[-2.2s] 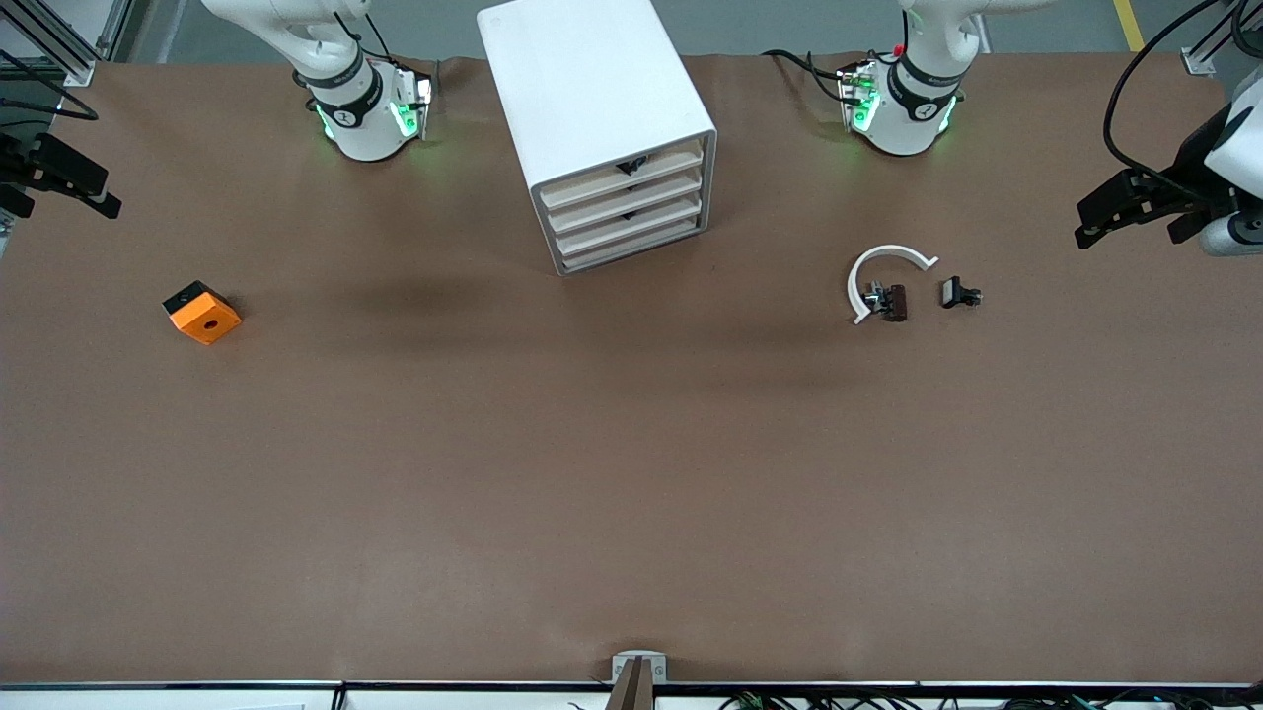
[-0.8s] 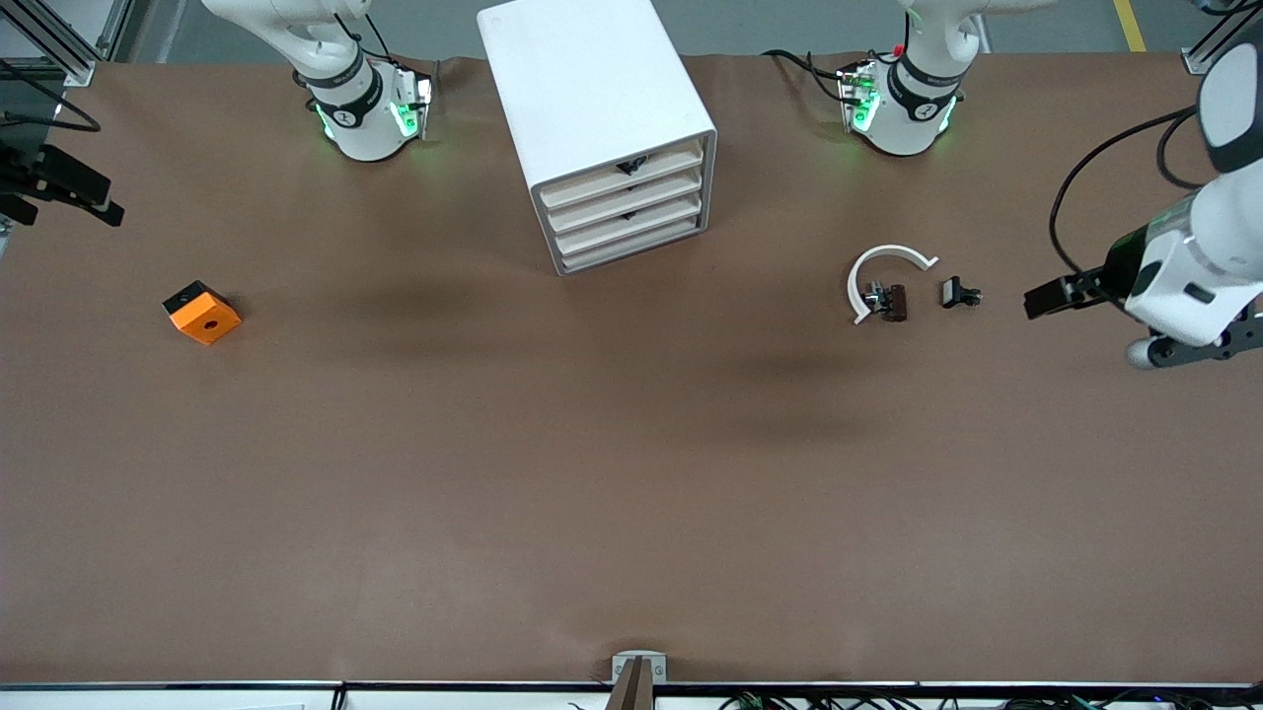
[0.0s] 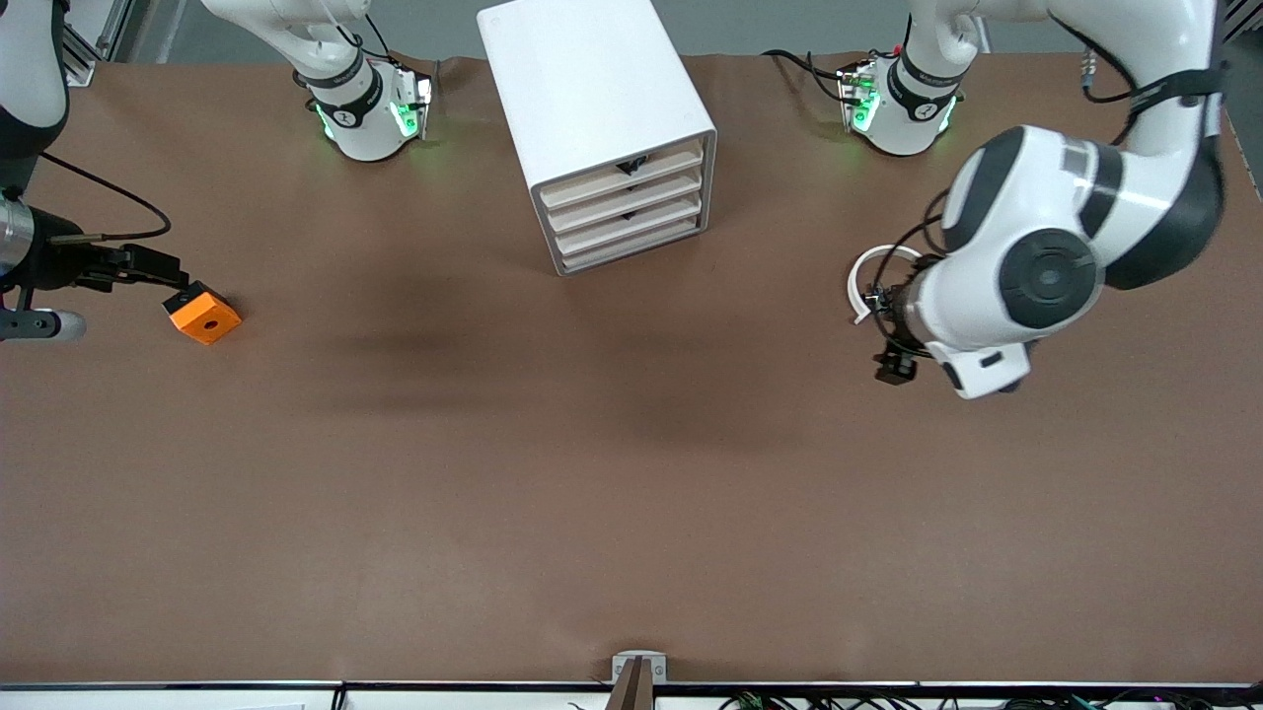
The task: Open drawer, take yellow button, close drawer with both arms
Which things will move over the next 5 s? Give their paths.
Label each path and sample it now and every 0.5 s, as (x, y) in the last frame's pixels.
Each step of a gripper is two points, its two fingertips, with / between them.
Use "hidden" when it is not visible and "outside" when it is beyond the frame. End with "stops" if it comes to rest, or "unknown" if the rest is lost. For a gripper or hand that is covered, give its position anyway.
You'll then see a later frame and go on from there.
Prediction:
robot's left gripper: (883, 356)/(904, 292) (810, 308)/(804, 244) (767, 283)/(752, 226) (732, 260)/(715, 210) (689, 242)/(673, 206) (660, 210)/(652, 189) (638, 182)/(632, 161) (643, 186)/(639, 167) (640, 179)/(636, 160) stops

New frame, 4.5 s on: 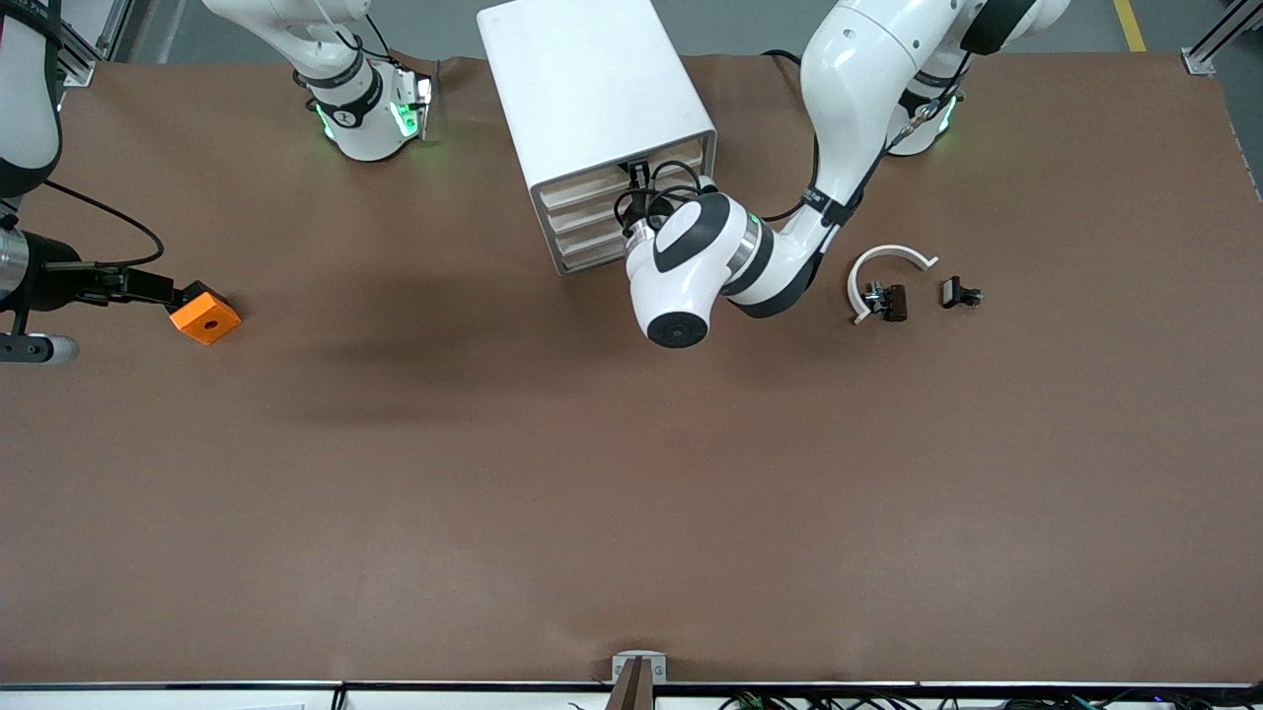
white drawer: (602, 110) (609, 133) (616, 155) (635, 200) (647, 227) stops
yellow push button with dark body: hidden hidden (646, 193) (670, 239) (683, 268) stops
robot's left gripper: (638, 178)/(634, 159) (634, 174)/(632, 167) (647, 215)/(646, 208) (672, 263)/(671, 256) (700, 316)/(694, 287) (758, 356)/(755, 292) (830, 357)/(849, 289) (910, 323)/(966, 276) (960, 247)/(1029, 218) (983, 241)/(1058, 219) (988, 248)/(1064, 227)
robot's right gripper: (110, 298)/(177, 299) (110, 298)/(178, 299) (110, 298)/(178, 299) (192, 296)/(254, 312) (373, 270)/(427, 305) (515, 220)/(560, 264) (601, 229)/(636, 277) (635, 250)/(663, 299) (643, 255)/(670, 305) (651, 253)/(676, 303) (658, 262)/(675, 295)

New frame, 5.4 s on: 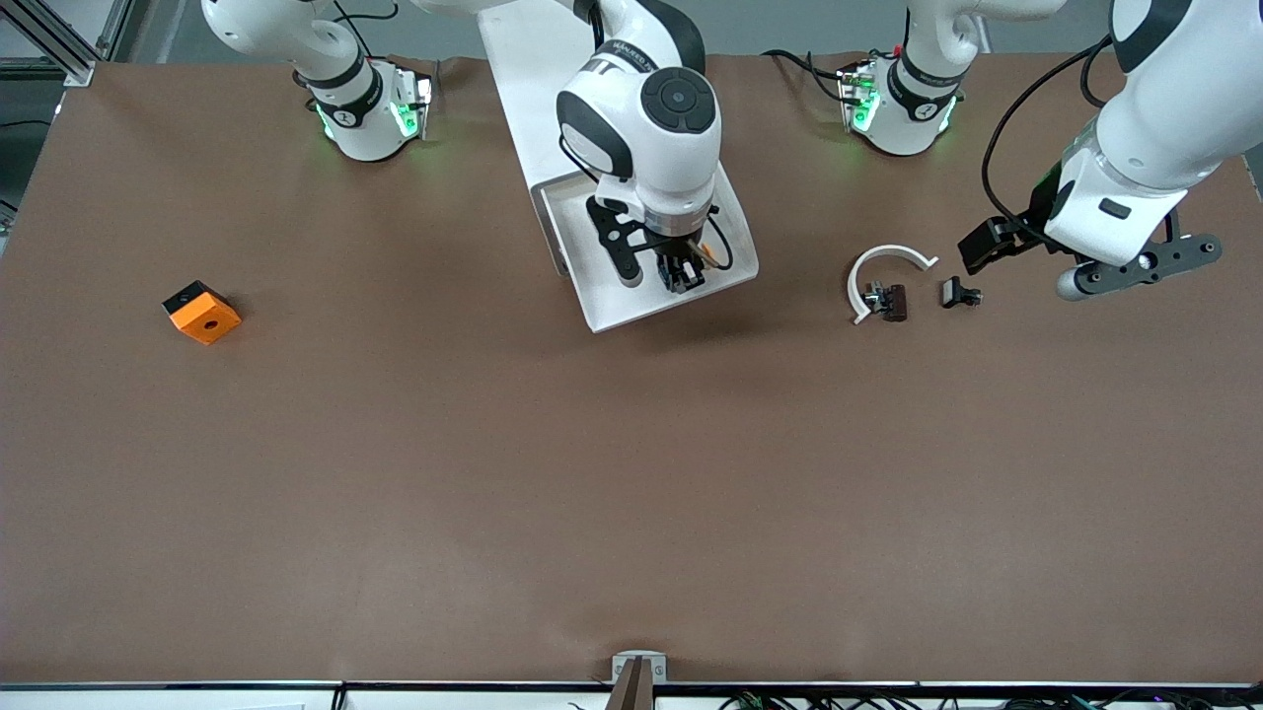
white drawer: (647, 227) (647, 227) (647, 227) (647, 227) (635, 207) (623, 187) (611, 167) (607, 139) (602, 111) stops
yellow push button with dark body: (683, 268) (679, 272) (525, 320) (311, 389) (279, 397) (252, 404) (228, 410) (235, 408) stops
robot's left gripper: (971, 266)/(1045, 246) (967, 266)/(1040, 246) (891, 293)/(960, 277) (777, 325)/(833, 301) (731, 313)/(786, 293) (686, 285)/(740, 265) (655, 241)/(708, 221) (651, 216)/(704, 197) (636, 185)/(688, 168) (643, 219)/(697, 200) (725, 316)/(782, 287)
robot's right gripper: (665, 265)/(676, 286) (655, 275)/(670, 296) (497, 336)/(524, 347) (294, 413)/(323, 418) (204, 442)/(229, 447) (209, 437)/(232, 440) (212, 427)/(234, 429) (223, 422)/(244, 424) (215, 424)/(257, 427) (184, 413)/(238, 413) (151, 363)/(214, 368)

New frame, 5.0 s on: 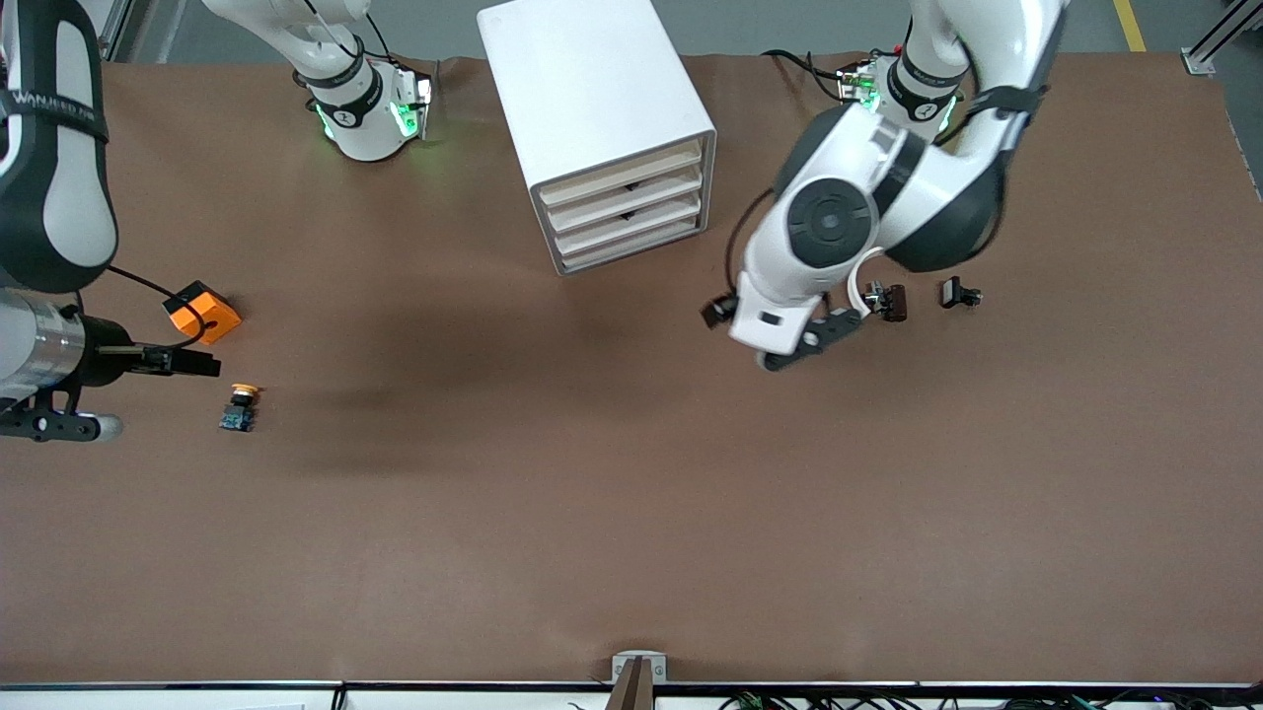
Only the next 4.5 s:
robot's left gripper: (722, 313)/(778, 284) (871, 363)/(928, 322) (1027, 346)/(1091, 310) (1132, 269)/(1214, 241) (1174, 234)/outside (1157, 213)/(1247, 206) (1094, 204)/(1181, 195) (1051, 191)/(1138, 187) (1055, 193)/(1148, 187) (1091, 195)/(1183, 186)
robot's right gripper: (152, 365)/(215, 369) (115, 338)/(186, 343) (87, 312)/(161, 319) (70, 292)/(146, 301) (46, 238)/(126, 246) (61, 227)/(137, 235) (57, 218)/(132, 226) stops

